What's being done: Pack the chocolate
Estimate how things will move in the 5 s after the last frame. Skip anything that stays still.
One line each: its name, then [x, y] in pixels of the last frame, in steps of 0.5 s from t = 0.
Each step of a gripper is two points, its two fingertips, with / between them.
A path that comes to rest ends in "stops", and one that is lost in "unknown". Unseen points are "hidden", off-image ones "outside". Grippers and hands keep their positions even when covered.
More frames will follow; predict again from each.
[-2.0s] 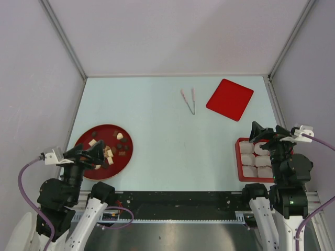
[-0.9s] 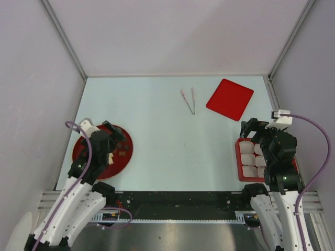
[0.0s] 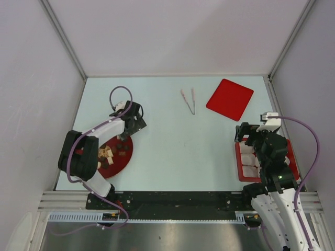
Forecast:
round red plate: [104, 152] [112, 144] [122, 134] stops
red box with white paper cups: [266, 160] [266, 160] [266, 160] [266, 160] [266, 160] [243, 155] [199, 142] [188, 139] [188, 139] [182, 140] [181, 140]
white chocolate block: [110, 153] [118, 145] [129, 135] stops
oval brown chocolate: [114, 150] [121, 142] [132, 131] [132, 131] [132, 131] [132, 131] [132, 131] [132, 131] hidden hidden [132, 131]
robot's left gripper: [127, 136]/[141, 127] [133, 128]/[147, 120] [153, 107]/[166, 99] [140, 98]/[156, 92] [111, 121]/[130, 119] [104, 120]/[124, 117] [105, 121]/[125, 118] [109, 121]/[129, 119] [120, 121]/[139, 121] [138, 113]/[156, 114] [158, 101]/[176, 103]
robot's right gripper: [237, 126]/[258, 126] [237, 126]/[258, 126] [237, 126]/[257, 127] [237, 133]/[255, 139] [229, 140]/[246, 147] [203, 142]/[220, 144] [158, 131]/[174, 131] [161, 120]/[179, 118] [208, 135]/[224, 138] [194, 149]/[209, 150] [203, 143]/[219, 144]

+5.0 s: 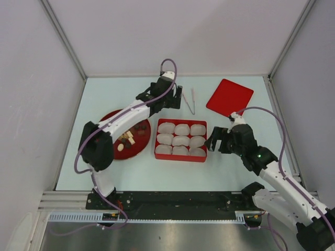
pink-tipped metal tongs: [190, 101] [190, 101] [190, 101] [190, 101] [187, 101] [180, 95] [178, 81] [178, 98] [180, 106] [181, 111] [183, 112]
robot's left gripper: [160, 100]/[177, 103] [174, 101]/[186, 102] [179, 104]/[190, 105] [183, 106]/[192, 106] [184, 109]/[186, 109] [179, 102]/[179, 102] [173, 85]/[173, 85] [170, 105]/[170, 105] [172, 119]/[172, 119] [174, 119]/[174, 119] [175, 121]/[176, 121]
robot's right gripper: [205, 143]/[222, 144] [218, 140]/[235, 144] [219, 141]/[237, 144] [221, 140]/[239, 143] [222, 139]/[239, 143] [222, 139]/[240, 142] [216, 131]/[233, 135] [204, 114]/[216, 119] [191, 106]/[199, 111] [190, 103]/[194, 108] [191, 104]/[191, 104]

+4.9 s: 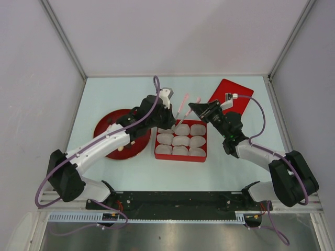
pink-tipped metal tongs: [183, 112] [185, 114] [185, 114] [185, 114] [185, 114] [180, 116] [158, 114] [140, 126] [131, 133] [129, 136] [128, 138]
robot's left gripper: [176, 121]/[176, 121] [164, 113]/[180, 119] [172, 118]/[186, 125] [177, 123]/[188, 128] [180, 123]/[185, 126] [176, 126]/[180, 127] [154, 123]/[158, 124] [136, 135]/[139, 135] [128, 143]/[131, 143] [126, 146]/[129, 146] [124, 145]/[129, 145]
robot's right gripper: [191, 104]/[191, 104] [191, 105]/[192, 106] [191, 105]/[191, 107] [191, 106]/[191, 107] [190, 106]/[191, 107] [188, 108]/[193, 115] [209, 117]/[220, 123] [230, 123]/[249, 126] [230, 126]/[249, 128] [222, 129]/[242, 128] [221, 129]/[241, 128]

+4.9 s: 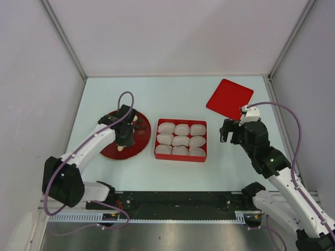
pink-tipped metal tongs: [128, 138] [127, 139] [127, 140] [126, 140] [125, 139] [125, 135] [125, 130] [151, 128] [182, 128] [186, 131] [189, 132]
white chocolate block: hidden hidden hidden hidden hidden hidden hidden hidden [193, 122] [196, 126] [198, 130]
robot's left gripper: [124, 145]/[129, 145] [124, 146]/[129, 146] [123, 147]/[128, 147] [122, 146]/[127, 146] [122, 146]/[126, 145] [119, 144]/[123, 144] [120, 142]/[124, 142] [146, 129]/[149, 130] [174, 135]/[177, 137] [180, 137]/[183, 139] [180, 136]/[183, 139]

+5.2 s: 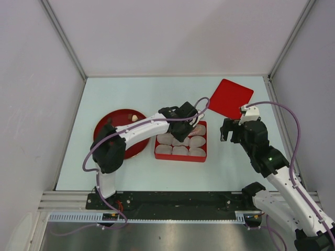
pink-tipped metal tongs: [190, 133] [190, 132] [188, 128] [153, 119] [130, 128] [129, 131] [129, 132] [127, 131] [148, 123] [186, 132] [191, 144]
oval brown chocolate: hidden hidden hidden hidden hidden [132, 131] [132, 130] [131, 127] [154, 117] [194, 128] [199, 141]
robot's left gripper: [180, 138]/[183, 140] [181, 136]/[184, 139] [179, 130]/[183, 133] [142, 128]/[148, 129] [121, 138]/[127, 138] [123, 138]/[128, 138] [124, 139]/[128, 139] [121, 138]/[125, 138] [141, 131]/[145, 132] [178, 139]/[182, 141] [182, 146]/[185, 149]

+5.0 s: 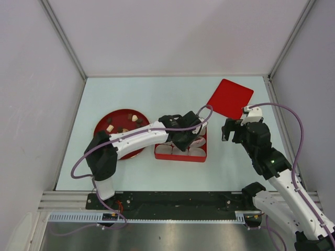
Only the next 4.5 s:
pink-tipped metal tongs: [192, 144] [191, 145] [191, 144] [182, 137] [149, 134] [130, 140] [132, 134] [145, 124] [163, 124] [166, 123]
robot's left gripper: [182, 146]/[185, 149] [181, 147]/[184, 150] [182, 146]/[186, 150] [175, 138]/[179, 141] [143, 138]/[148, 139] [125, 142]/[129, 142] [127, 136]/[131, 135] [144, 127]/[147, 127] [161, 125]/[163, 126] [164, 125]/[166, 126]
robot's right gripper: [223, 127]/[243, 126] [223, 127]/[243, 126] [223, 127]/[243, 126] [222, 128]/[241, 126] [221, 128]/[241, 126] [222, 128]/[242, 126] [216, 129]/[235, 126] [193, 138]/[208, 127] [175, 136]/[186, 120] [172, 126]/[179, 115]

